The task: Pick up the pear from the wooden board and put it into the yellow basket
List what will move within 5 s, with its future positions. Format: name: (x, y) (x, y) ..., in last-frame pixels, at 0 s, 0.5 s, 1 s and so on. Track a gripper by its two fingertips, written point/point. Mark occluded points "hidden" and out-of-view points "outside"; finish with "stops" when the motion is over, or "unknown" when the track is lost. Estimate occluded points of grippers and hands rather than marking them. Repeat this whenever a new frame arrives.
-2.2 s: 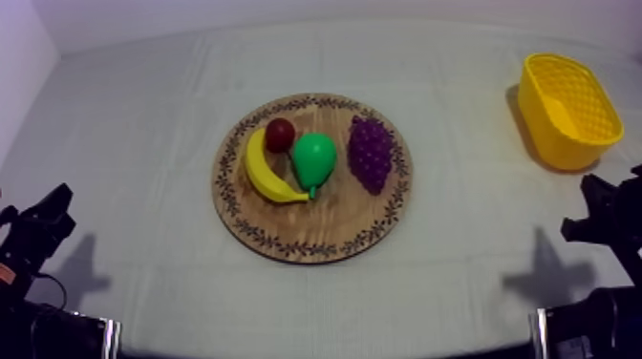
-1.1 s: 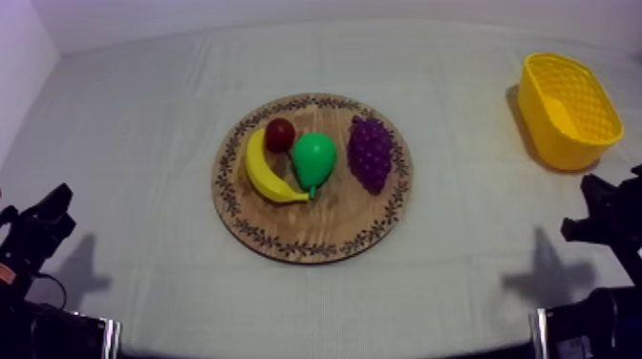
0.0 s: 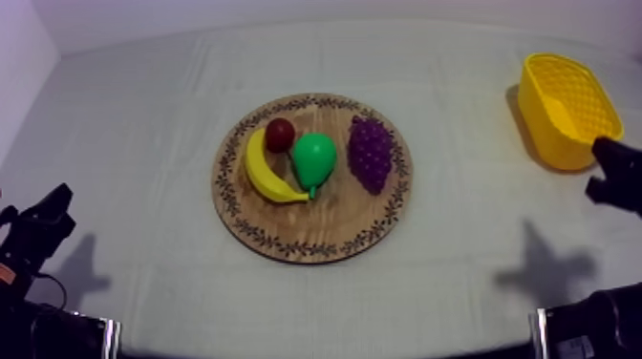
green toy pear: (314, 160) (314, 160) (314, 160) (314, 160) (314, 160) (314, 160) (313, 162) (312, 164) (323, 117) (354, 43) hidden
robot's right gripper: (598, 140)/(598, 140) (533, 51)/(534, 51) (385, 51)/(388, 50) (325, 140)/(342, 135) (303, 159)/(348, 144) (284, 170)/(339, 148) (285, 170)/(339, 149) (284, 175)/(332, 156) (289, 171)/(329, 155) (320, 49)/(366, 40) outside

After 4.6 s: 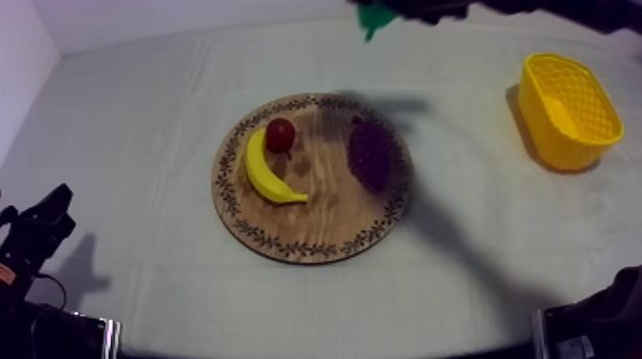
green toy pear: (377, 7) hidden hidden (577, 88) (575, 100) (565, 107) (558, 95) (552, 100) stops
robot's right gripper: (346, 11)/(393, 5) outside (553, 39)/(590, 49) (543, 75)/(579, 83) (541, 94)/(576, 101) (535, 95)/(578, 103) (555, 82)/(574, 86) (549, 80)/(549, 80) (547, 131)/(548, 131) (572, 144)/(573, 144) (574, 172)/(575, 172)

